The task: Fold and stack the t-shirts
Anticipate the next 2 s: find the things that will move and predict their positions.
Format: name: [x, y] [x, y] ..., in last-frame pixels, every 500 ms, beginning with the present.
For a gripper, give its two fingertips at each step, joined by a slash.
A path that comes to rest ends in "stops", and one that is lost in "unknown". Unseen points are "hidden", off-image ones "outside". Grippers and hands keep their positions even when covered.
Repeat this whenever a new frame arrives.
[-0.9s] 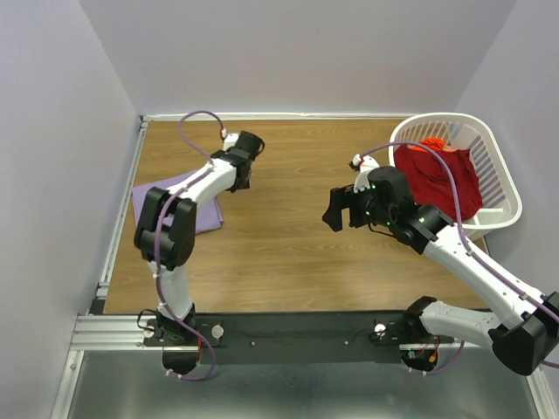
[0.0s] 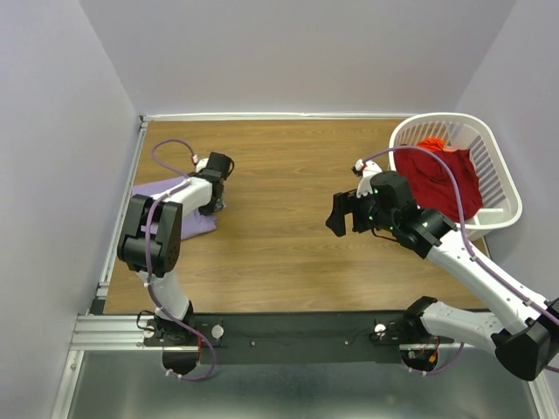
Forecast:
folded purple t-shirt: [171, 210] [159, 212] [152, 212] stops
robot's left gripper: [206, 212]/[210, 212] [189, 224]/[194, 223] [179, 221]/[185, 220] [177, 216]/[191, 213] [167, 176]/[188, 169]
robot's right gripper: [328, 221]/[353, 213] [328, 221]/[353, 213] [327, 221]/[352, 214] [328, 221]/[353, 214] [358, 194]/[388, 193]

